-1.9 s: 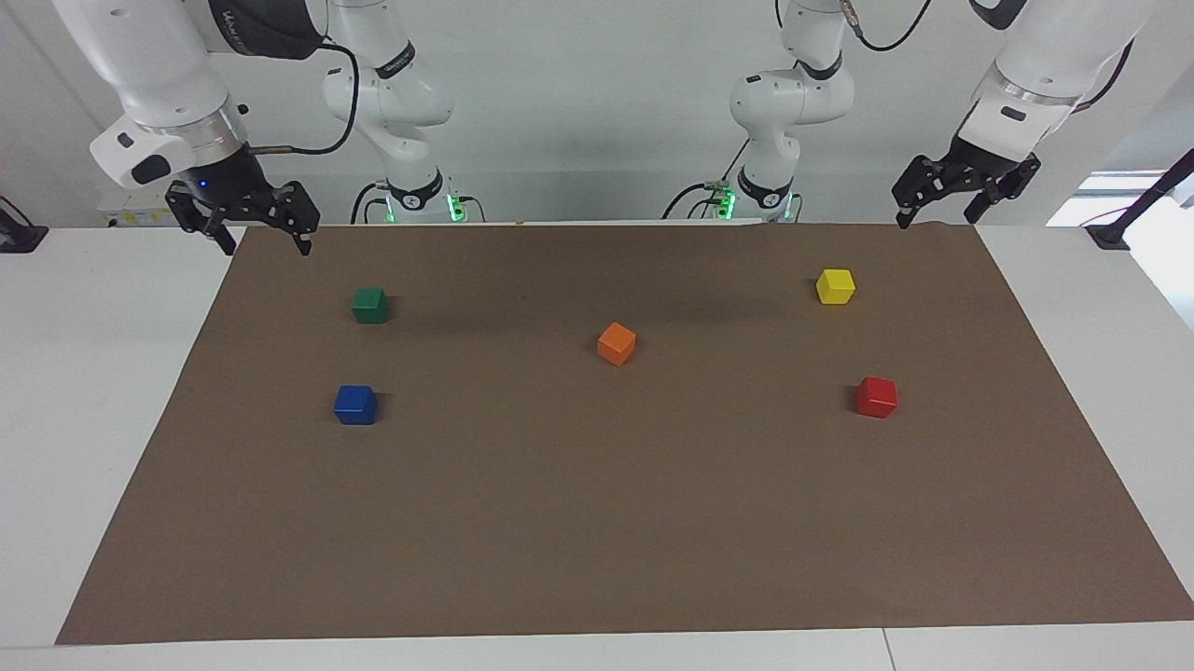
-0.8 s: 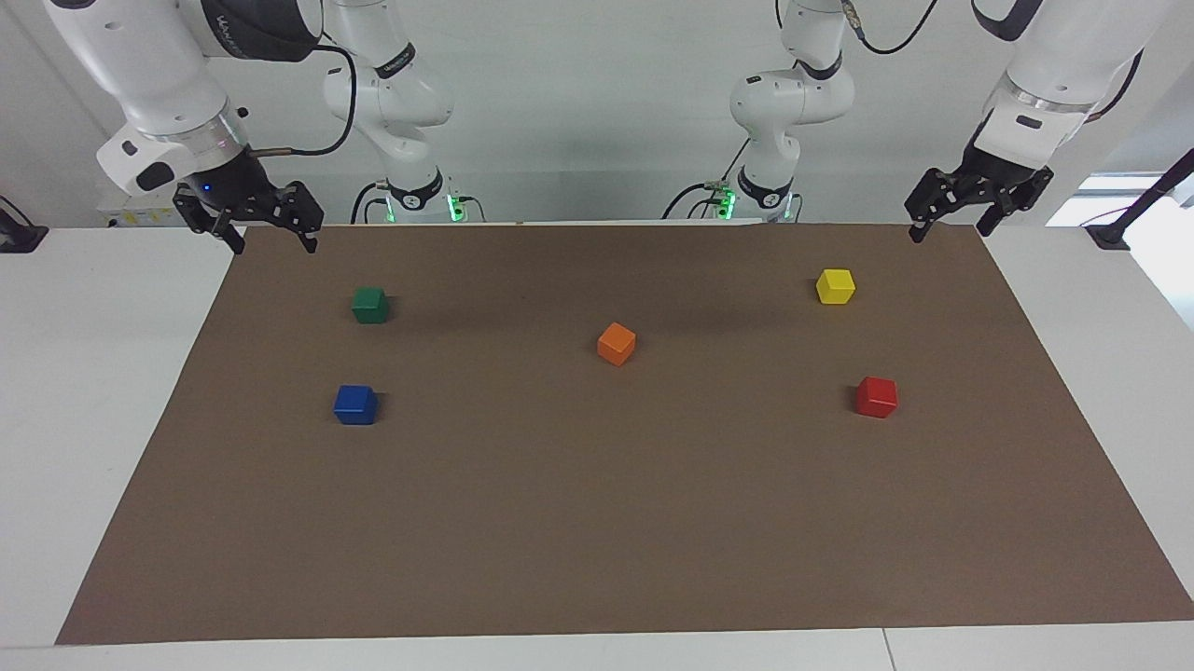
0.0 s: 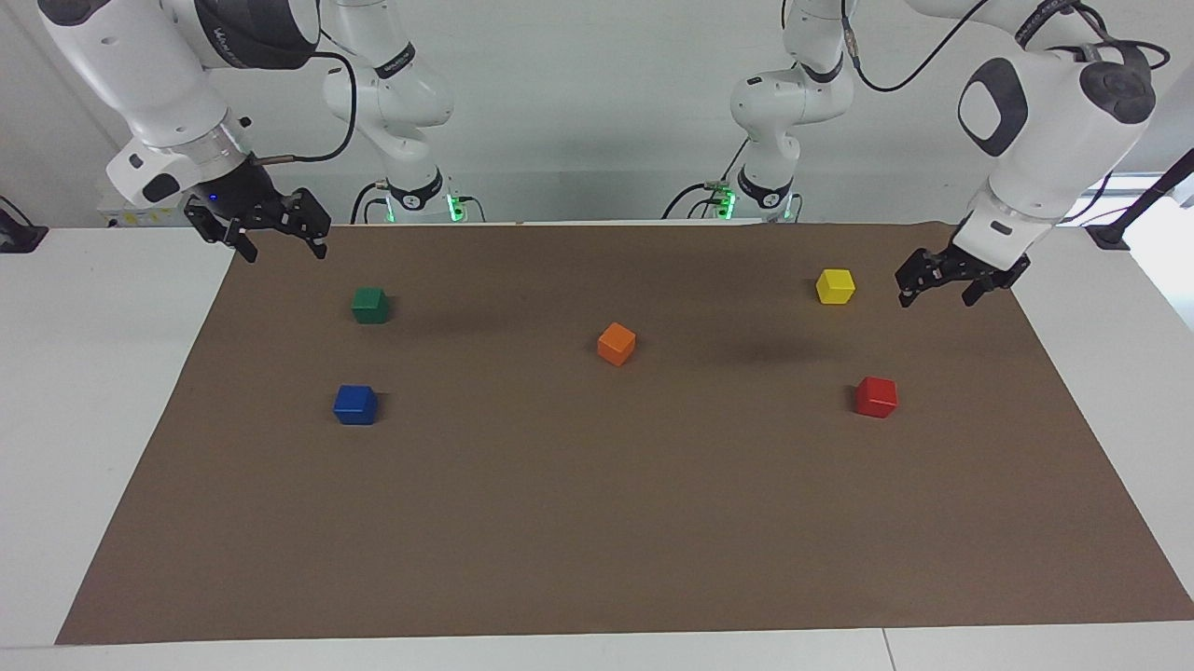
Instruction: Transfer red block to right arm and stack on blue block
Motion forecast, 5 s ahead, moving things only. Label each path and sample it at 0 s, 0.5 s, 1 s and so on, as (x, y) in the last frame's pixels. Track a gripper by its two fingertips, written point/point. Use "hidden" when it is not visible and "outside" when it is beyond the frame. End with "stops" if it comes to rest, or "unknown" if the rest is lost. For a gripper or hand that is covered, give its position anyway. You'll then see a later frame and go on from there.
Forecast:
red block: (875, 397) (875, 397) (875, 397) (875, 397) (875, 397) (875, 397) (879, 396) (862, 346) (823, 294) (689, 264) (622, 281)
robot's left gripper: (908, 300)/(967, 298) (895, 369)/(949, 367) (882, 387)/(935, 391) (870, 396)/(921, 399) (862, 396)/(912, 400) (857, 398)/(907, 402) (865, 400)/(894, 402) (859, 357)/(883, 349) (789, 280)/(801, 262) (695, 279)/(693, 248) (630, 300)/(620, 269)
robot's right gripper: (254, 254)/(319, 252) (262, 265)/(325, 264) (270, 277)/(333, 276) (314, 308)/(363, 286) (331, 302)/(350, 261) (381, 311)/(373, 266) (423, 322)/(398, 281) (469, 302)/(438, 264) (502, 292)/(473, 259) (525, 285)/(496, 256) (556, 276)/(530, 250)

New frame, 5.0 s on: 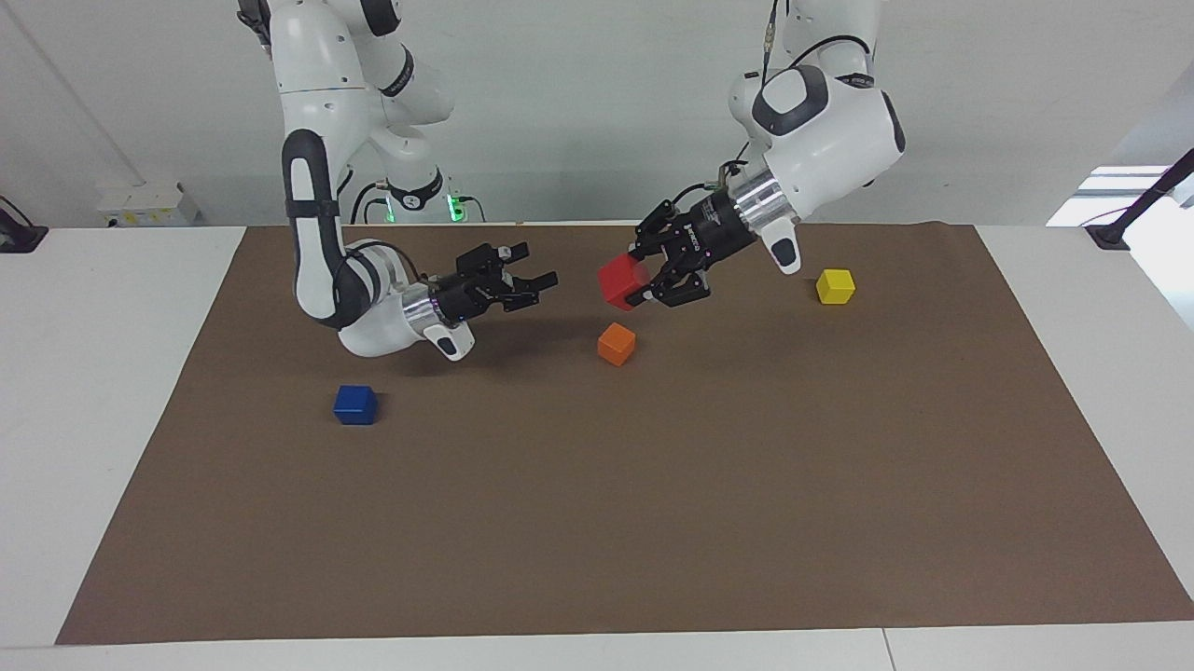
red block: (623, 281) (592, 266) (575, 259) (571, 260) (563, 258) stops
robot's left gripper: (631, 300)/(621, 269) (603, 284)/(593, 255) (575, 277)/(569, 251) (564, 272)/(558, 247) stops
robot's right gripper: (555, 276)/(529, 250) (557, 277)/(531, 251) (556, 277)/(530, 252) (556, 277)/(530, 252) (558, 280)/(533, 255) (576, 280)/(552, 255) (580, 279)/(557, 254) (580, 280)/(557, 254) (578, 280)/(554, 254) (569, 267)/(540, 241) (571, 269)/(541, 241)

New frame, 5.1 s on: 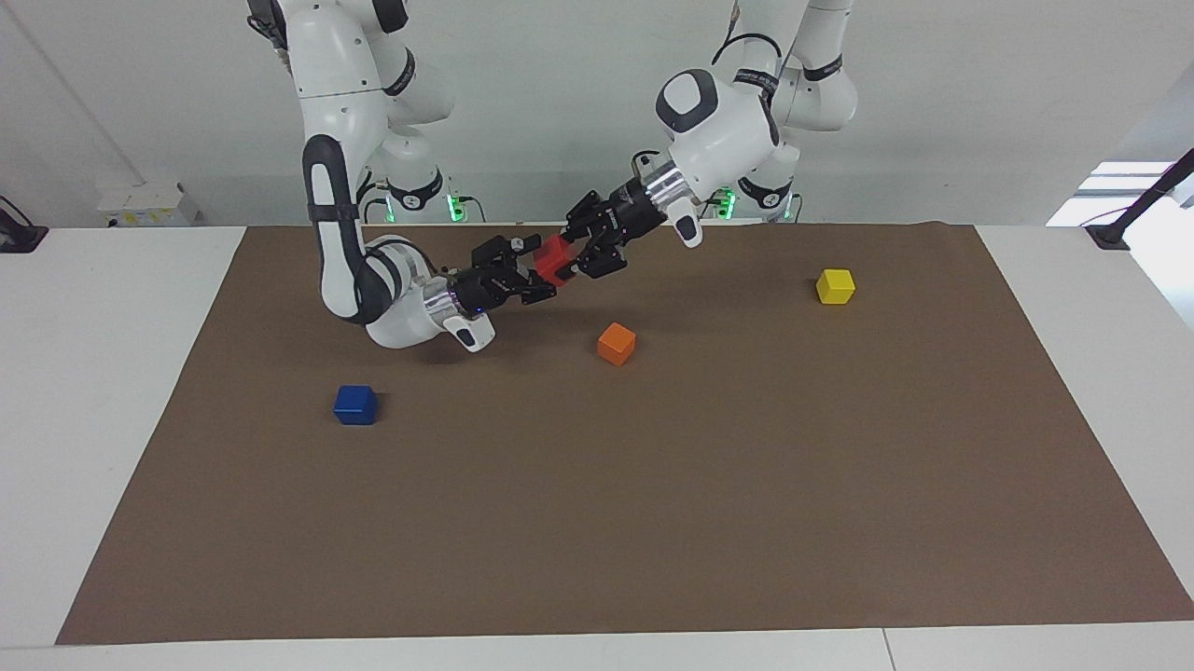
red block: (554, 259) (554, 259) (554, 261) (554, 263) (549, 266) (520, 261) (432, 264) (361, 295) (321, 342) (310, 377) (324, 389)
robot's left gripper: (558, 275)/(550, 250) (558, 275)/(550, 250) (558, 275)/(550, 250) (574, 284)/(559, 242) (660, 318)/(640, 274) (732, 320)/(743, 292) (808, 292)/(854, 281) (843, 262)/(898, 251) (874, 257)/(932, 249) (892, 255)/(952, 250) (903, 254)/(961, 249)
robot's right gripper: (573, 269)/(543, 241) (576, 265)/(558, 247) (576, 265)/(559, 248) (575, 267)/(557, 250) (569, 270)/(551, 254) (535, 263)/(524, 249) (445, 261)/(454, 252) (339, 314)/(365, 312) (298, 362)/(333, 362) (303, 389)/(339, 387) (313, 400)/(347, 398)

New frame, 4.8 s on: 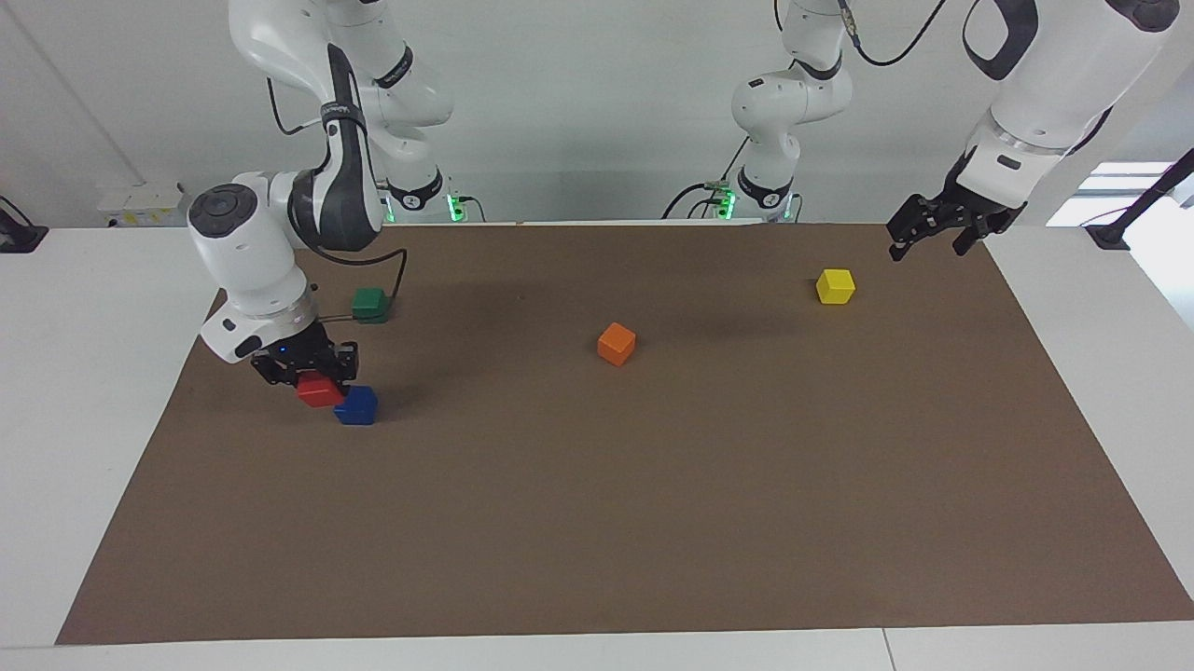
red block: (321, 386) (332, 397) (335, 395) stops
robot's right gripper: (311, 396)/(346, 395) (318, 403)/(352, 402) (323, 397)/(356, 400) (323, 397)/(356, 400) (338, 396)/(370, 399) (331, 396)/(363, 399) (331, 395)/(363, 399) (329, 395)/(361, 399) (324, 394)/(363, 398) (317, 392)/(371, 398) (293, 362)/(353, 369)

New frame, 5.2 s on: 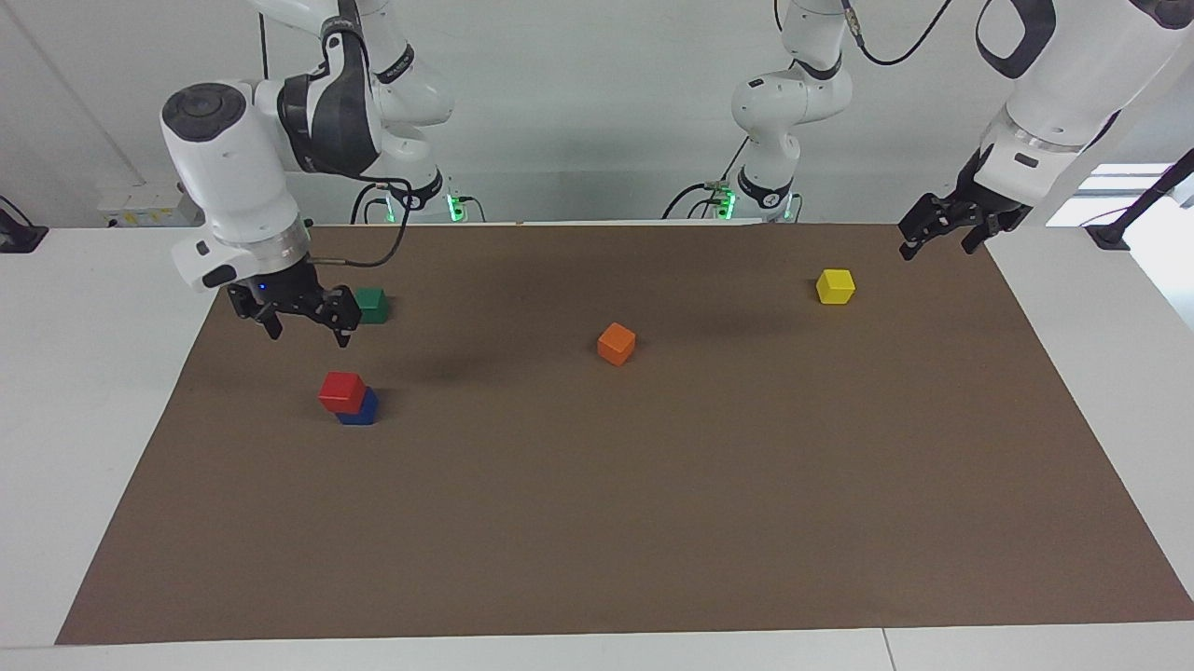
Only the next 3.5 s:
robot's right gripper: (279, 336)/(342, 344) (279, 266)/(342, 269) (260, 228)/(324, 229) (258, 245)/(322, 246) (255, 245)/(319, 246) (251, 250)/(316, 251) stops

